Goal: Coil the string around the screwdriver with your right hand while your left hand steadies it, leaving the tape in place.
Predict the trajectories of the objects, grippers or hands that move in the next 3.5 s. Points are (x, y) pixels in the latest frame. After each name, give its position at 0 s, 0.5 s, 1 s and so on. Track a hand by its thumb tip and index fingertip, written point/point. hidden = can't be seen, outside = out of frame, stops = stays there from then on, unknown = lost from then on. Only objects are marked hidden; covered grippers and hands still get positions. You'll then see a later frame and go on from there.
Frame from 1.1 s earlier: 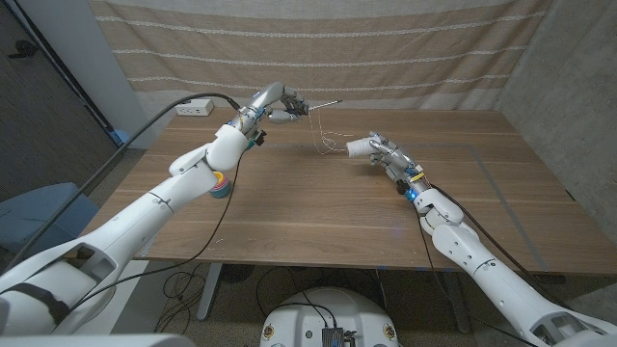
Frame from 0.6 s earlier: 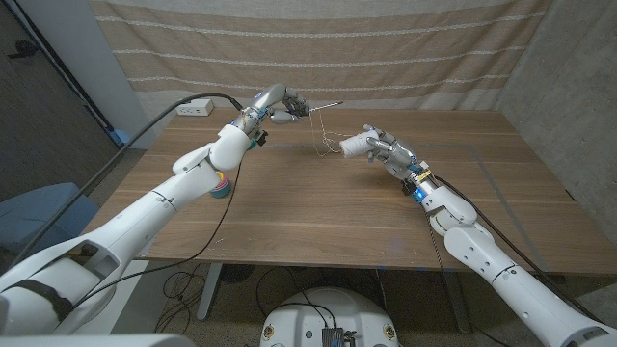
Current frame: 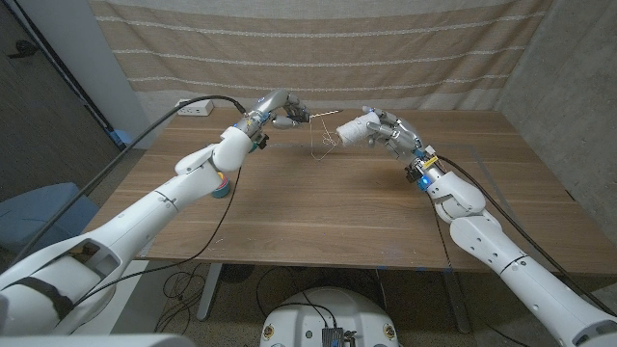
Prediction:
thin screwdriver: (322, 115) (321, 120) (320, 125) (319, 135) (317, 146) (314, 157) (314, 163) (314, 164)
white spool of string: (358, 129) (357, 113) (357, 109) (357, 122) (360, 135) (365, 147) (369, 158) (370, 162)
loose white string: (324, 141) (323, 142) (323, 145) (323, 148) (325, 151) (329, 155) stops
left robot hand: (299, 123)/(308, 118) (300, 127)/(308, 122) (300, 132)/(307, 126) (298, 140)/(307, 136) (297, 151)/(305, 146) (296, 164)/(303, 157) (296, 170)/(303, 163) (301, 166)/(305, 150)
right robot hand: (368, 124)/(363, 109) (367, 109)/(363, 92) (365, 106)/(362, 88) (361, 121)/(360, 104) (359, 134)/(360, 118) (359, 147)/(361, 132) (361, 158)/(363, 144) (360, 160)/(369, 145)

